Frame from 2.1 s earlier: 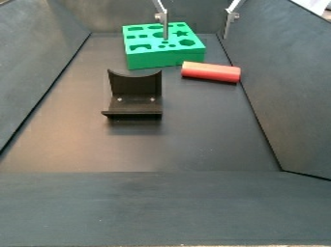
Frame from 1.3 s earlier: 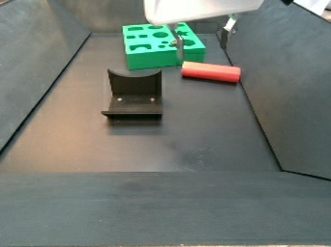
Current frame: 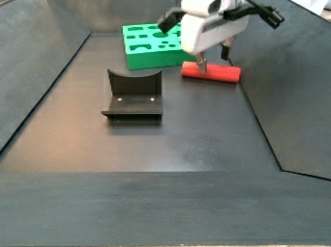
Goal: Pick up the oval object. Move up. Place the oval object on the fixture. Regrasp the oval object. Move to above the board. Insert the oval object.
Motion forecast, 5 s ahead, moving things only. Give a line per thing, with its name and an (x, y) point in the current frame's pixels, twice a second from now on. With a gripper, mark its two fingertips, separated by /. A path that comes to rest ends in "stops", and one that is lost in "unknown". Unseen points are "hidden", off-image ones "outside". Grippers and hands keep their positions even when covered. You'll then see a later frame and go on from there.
red oval peg: (211, 72) (211, 72) (209, 74) (209, 72) (209, 69) (208, 66) (210, 53) (213, 32) (218, 11) (209, 11) (192, 19)
gripper: (203, 71)/(222, 60) (202, 82)/(219, 69) (198, 87)/(213, 73) (202, 81)/(208, 75) (200, 81)/(207, 75) (202, 74)/(210, 69) (204, 59)/(211, 54) (206, 40)/(215, 36) (211, 16)/(219, 12) (200, 19)/(214, 16) (179, 25)/(198, 24)

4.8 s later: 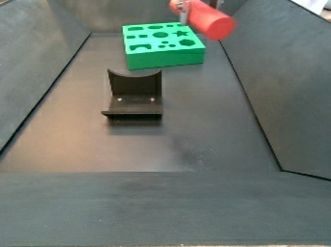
red oval peg: (201, 16) (178, 22) (159, 22) (144, 24) (135, 33) (136, 53) (136, 74) (135, 76) stops
gripper: (188, 23)/(205, 21) (167, 28)/(187, 28) (148, 27)/(168, 29) (132, 24)/(153, 26) (122, 22)/(142, 23) (125, 40)/(144, 39) (126, 71)/(143, 70) (126, 81)/(142, 81) (115, 77)/(151, 77) (109, 51)/(149, 51) (116, 38)/(158, 37)

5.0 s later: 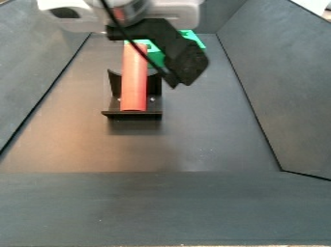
gripper: (116, 38)/(158, 37) (141, 38)/(183, 37) (167, 47)/(206, 49) (171, 47)/(203, 53) (174, 49)/(200, 57) (177, 51)/(194, 58) (180, 53)/(187, 56) (178, 54)/(180, 55) (165, 55)/(164, 55) (154, 55)/(151, 56) (146, 55)/(142, 55)

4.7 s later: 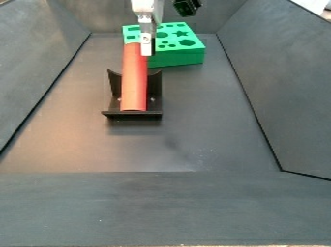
red oval peg: (134, 77) (134, 77) (134, 77) (134, 77) (134, 77) (134, 77) (134, 77) (134, 77) (134, 77) (132, 70) (129, 62)
gripper: (150, 55)/(147, 55) (143, 55)/(138, 55) (137, 55)/(131, 56) (137, 55)/(131, 55) (137, 55)/(131, 55) (137, 55)/(131, 55) (137, 55)/(131, 55) (137, 55)/(131, 55) (137, 55)/(131, 55) (137, 55)/(131, 55) (129, 42)/(126, 40)

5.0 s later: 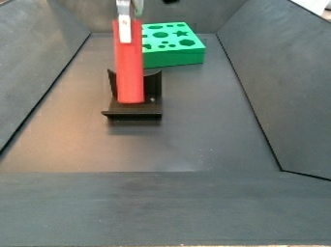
red oval peg: (129, 62) (121, 38) (116, 16) (124, 7) hidden hidden hidden hidden hidden (180, 2) (179, 4)
gripper: (129, 42)/(126, 40) (121, 10)/(118, 4) outside outside outside outside outside outside outside outside outside

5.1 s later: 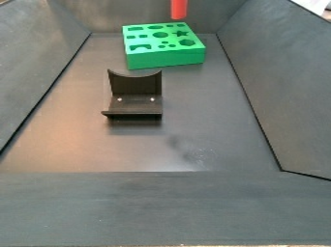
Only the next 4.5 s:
red oval peg: (179, 5) (172, 6) (166, 7) (161, 8) (157, 8) (152, 11) (154, 11) (155, 12) (155, 14) (155, 15)
gripper: outside outside outside outside outside outside outside outside outside (153, 2)/(154, 5)

